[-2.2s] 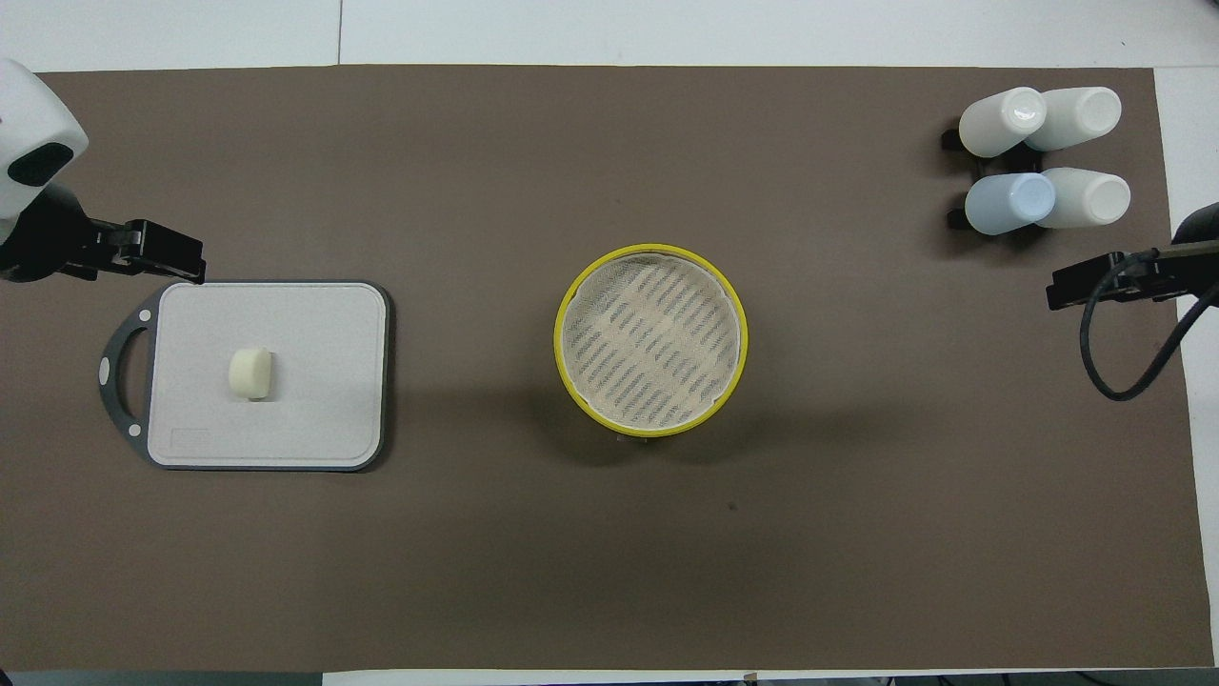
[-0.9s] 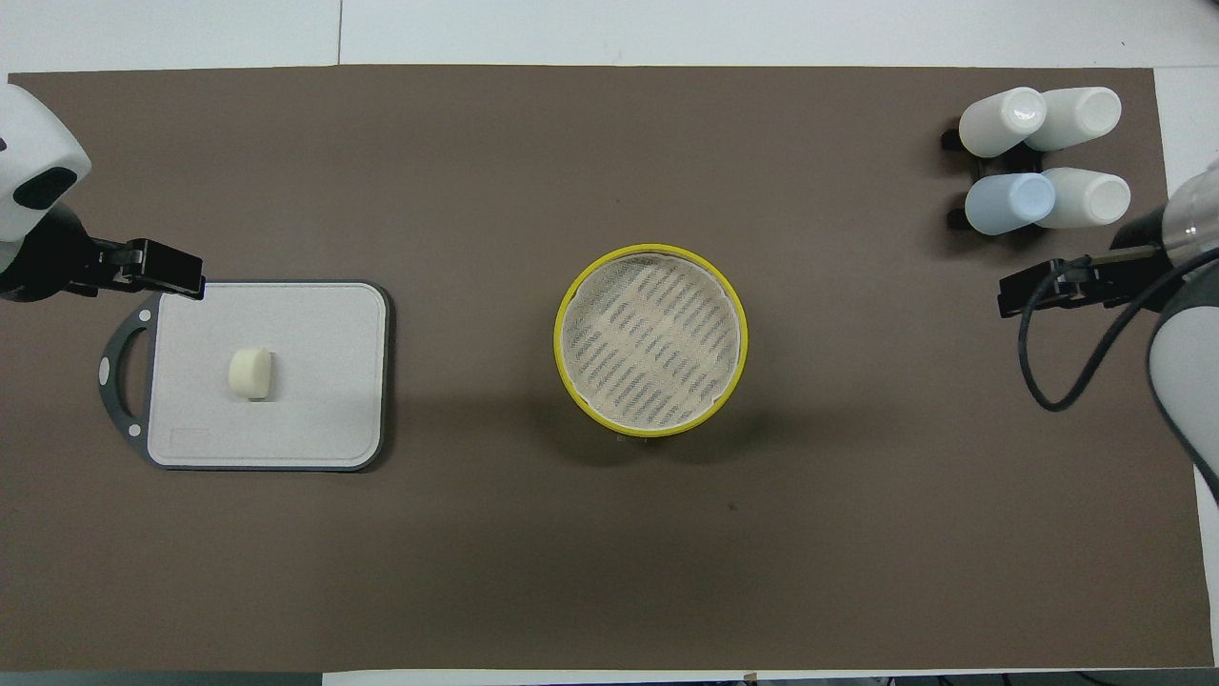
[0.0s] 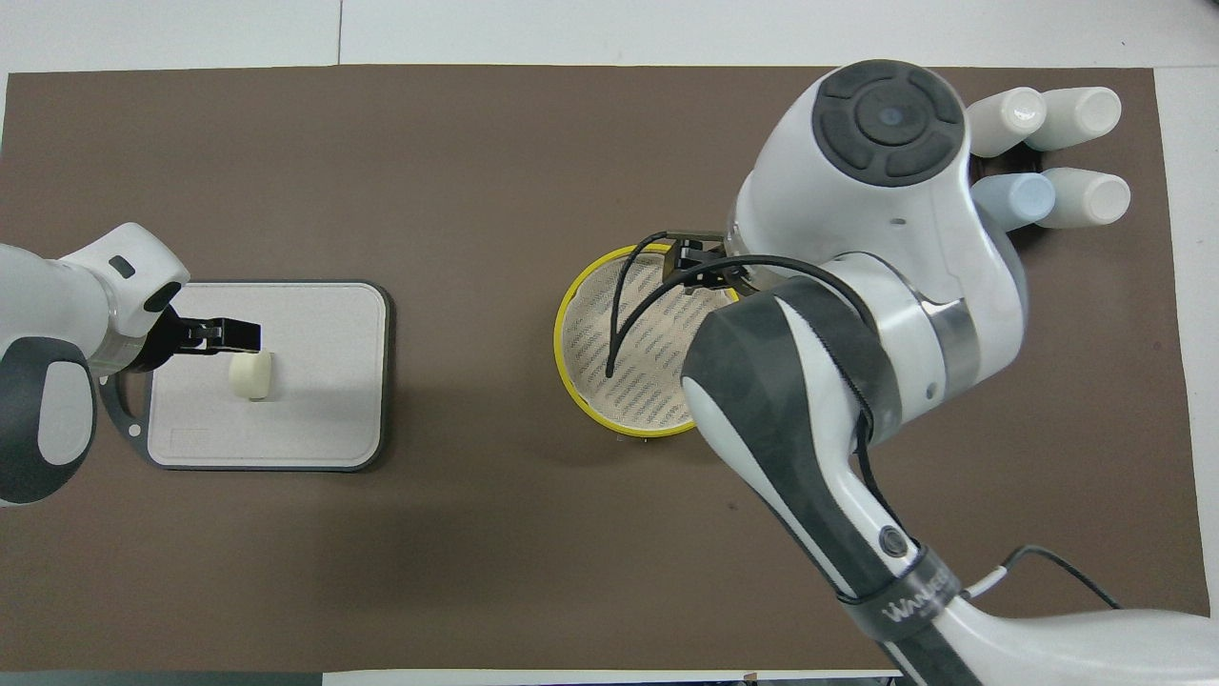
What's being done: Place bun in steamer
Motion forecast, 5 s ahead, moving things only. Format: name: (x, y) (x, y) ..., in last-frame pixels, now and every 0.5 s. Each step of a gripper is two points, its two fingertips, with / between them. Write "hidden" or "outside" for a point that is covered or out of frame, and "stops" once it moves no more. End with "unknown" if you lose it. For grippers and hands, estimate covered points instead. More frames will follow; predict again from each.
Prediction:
small white bun: (251, 373) (251, 373) (251, 373) (251, 373) (251, 373) (244, 366) (254, 345) (344, 321) (481, 324) hidden hidden
yellow-rimmed woven steamer lid: (651, 339) (651, 339) (651, 339) (651, 339) (651, 339) (655, 340) (697, 315) hidden (947, 187) (965, 186) (984, 188)
robot's left gripper: (255, 346)/(176, 349) (272, 348)/(200, 352) (261, 354)/(191, 358) (273, 365)/(205, 369) (275, 370)/(224, 372) (259, 365)/(236, 366) (264, 340)/(238, 342) (359, 313)/(330, 320) (499, 303)/(471, 314) (601, 327)/(574, 337) (642, 349)/(617, 356)
robot's right gripper: (758, 294)/(672, 283) (655, 312)/(574, 307) (615, 323)/(534, 323) (603, 339)/(525, 342) (591, 355)/(525, 360) (570, 361)/(561, 361) (599, 326)/(591, 326) (692, 269)/(683, 270) (800, 228)/(791, 229) (876, 210)/(867, 212) (884, 219)/(875, 221)

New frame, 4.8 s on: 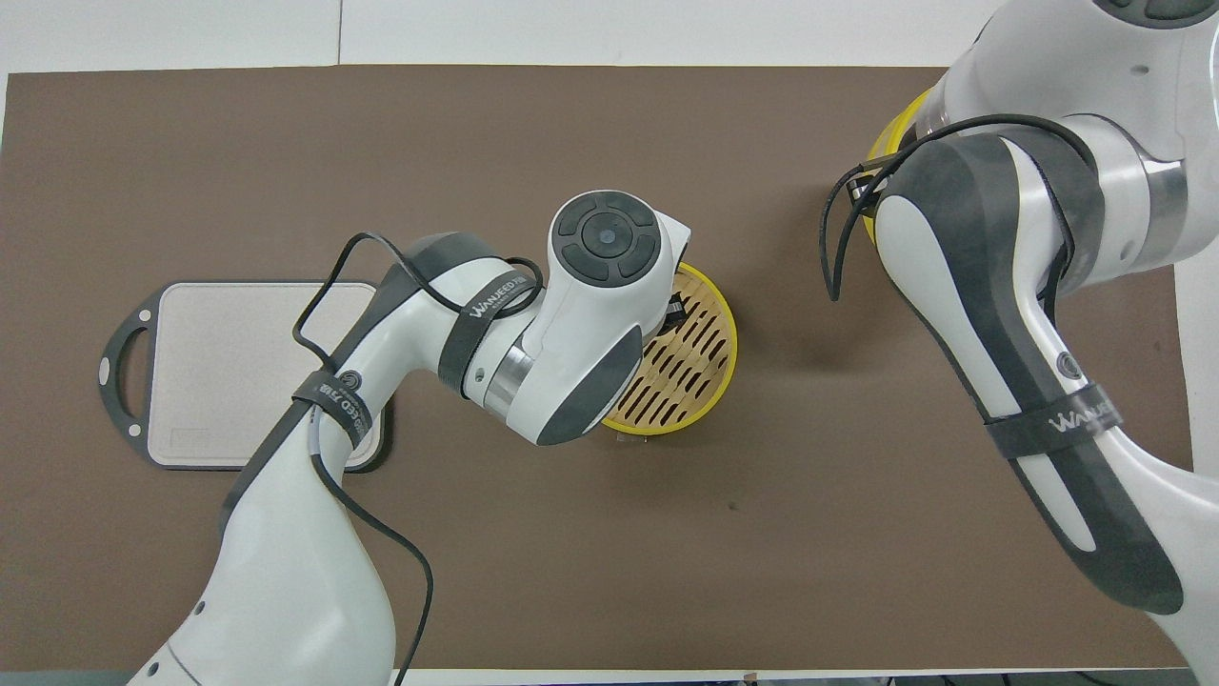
yellow-rimmed woven steamer lid: (983, 185) (985, 191) (989, 195) (989, 197) (976, 203) (949, 210) hidden hidden (686, 324) (662, 332) (651, 333)
robot's left gripper: (634, 336)/(608, 345) (648, 346)/(624, 353) (656, 344)/(630, 351) (659, 347)/(624, 357) (666, 333)/(599, 353) (541, 255)/(465, 290) (347, 241)/(259, 267) (229, 297)/(127, 315) (202, 333)/(101, 344) (187, 336)/(86, 346) (187, 332)/(86, 339)
robot's right gripper: (887, 211)/(878, 214) (891, 220)/(882, 222) (897, 222)/(888, 224) (892, 224)/(883, 226) (887, 225)/(878, 227) (820, 238)/(811, 238) (699, 284)/(690, 283) (629, 299)/(621, 297) (590, 309)/(582, 307) (564, 314)/(556, 312) (560, 309)/(552, 307)

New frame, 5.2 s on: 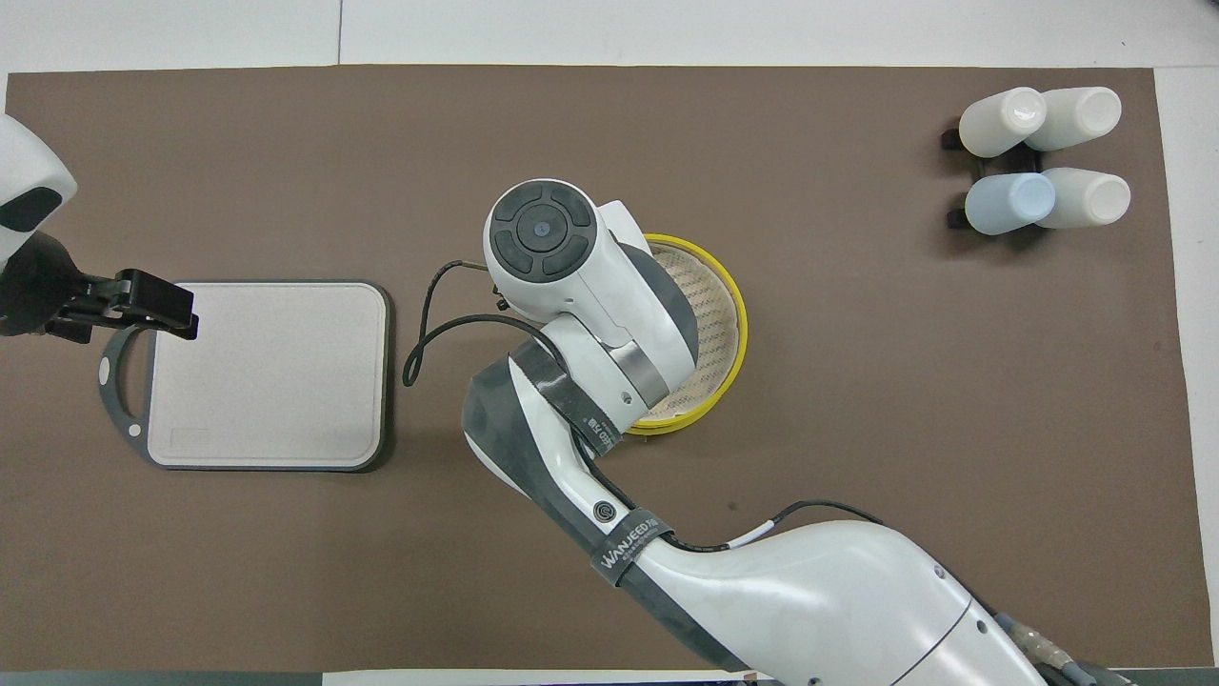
robot's right gripper: (563, 310)/(556, 307) (563, 310)/(555, 308) (559, 321)/(552, 319) (564, 320)/(556, 318) (574, 320)/(550, 314) (610, 307)/(535, 290) (789, 246)/(701, 259) (1001, 226)/(909, 246) (1091, 252)/(999, 261) (1130, 249)/(1037, 259) (1132, 253)/(1040, 262)

